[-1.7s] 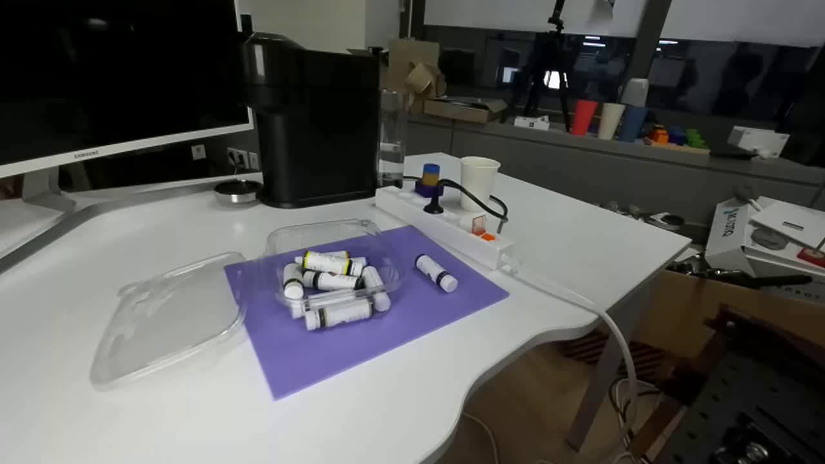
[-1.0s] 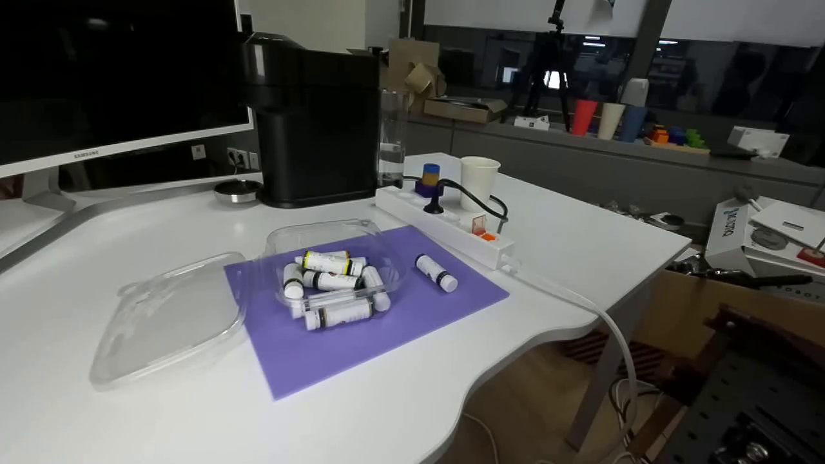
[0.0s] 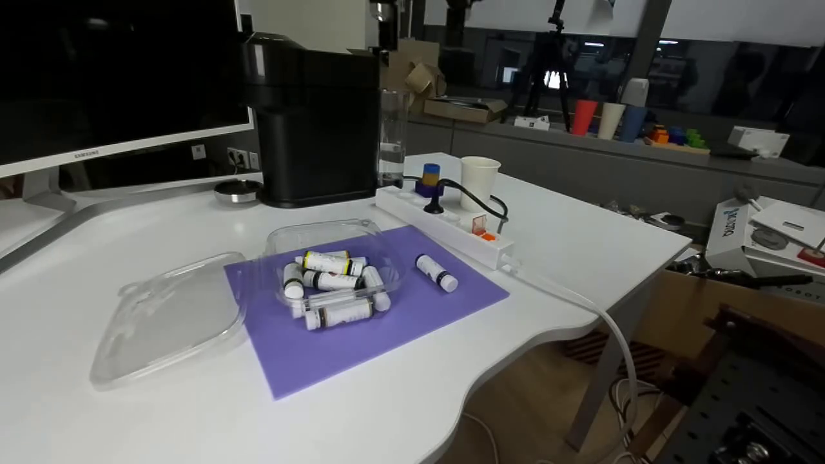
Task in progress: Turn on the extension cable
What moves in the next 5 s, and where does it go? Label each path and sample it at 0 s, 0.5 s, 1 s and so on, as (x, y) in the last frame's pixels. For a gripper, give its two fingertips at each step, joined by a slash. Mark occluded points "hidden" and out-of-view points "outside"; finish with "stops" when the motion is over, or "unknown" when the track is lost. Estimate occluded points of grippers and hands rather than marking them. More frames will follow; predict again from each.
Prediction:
gripper: (450, 47)/(392, 50) (508, 112)/(459, 121) (507, 121)/(459, 131) (509, 170)/(479, 179) (492, 197)/(485, 200) (486, 213)/(486, 213) (489, 221)/(489, 221) (493, 231)/(493, 232) (491, 234)/(491, 234) stops

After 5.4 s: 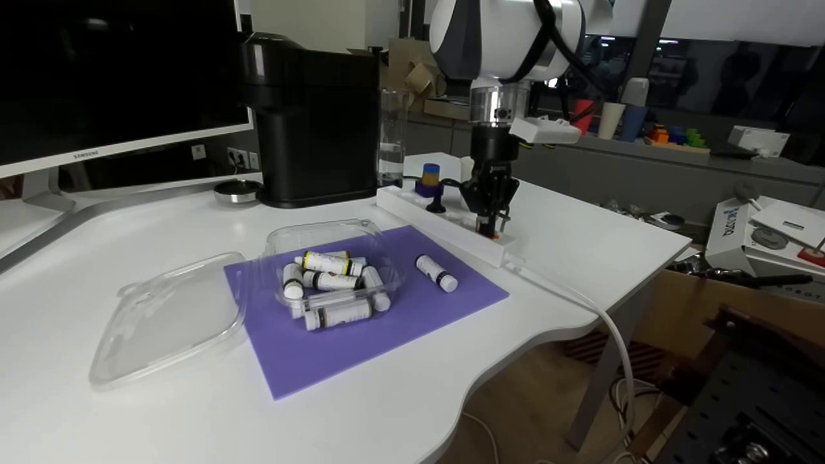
gripper: (487, 235)/(487, 235) (489, 234)/(488, 234) (494, 220)/(494, 221) (493, 221)/(493, 221) (493, 226)/(493, 226) (496, 233)/(495, 234) (497, 234)/(497, 234) (503, 236)/(503, 236) (506, 236)/(506, 237) (503, 228)/(503, 228) (514, 187)/(503, 191)

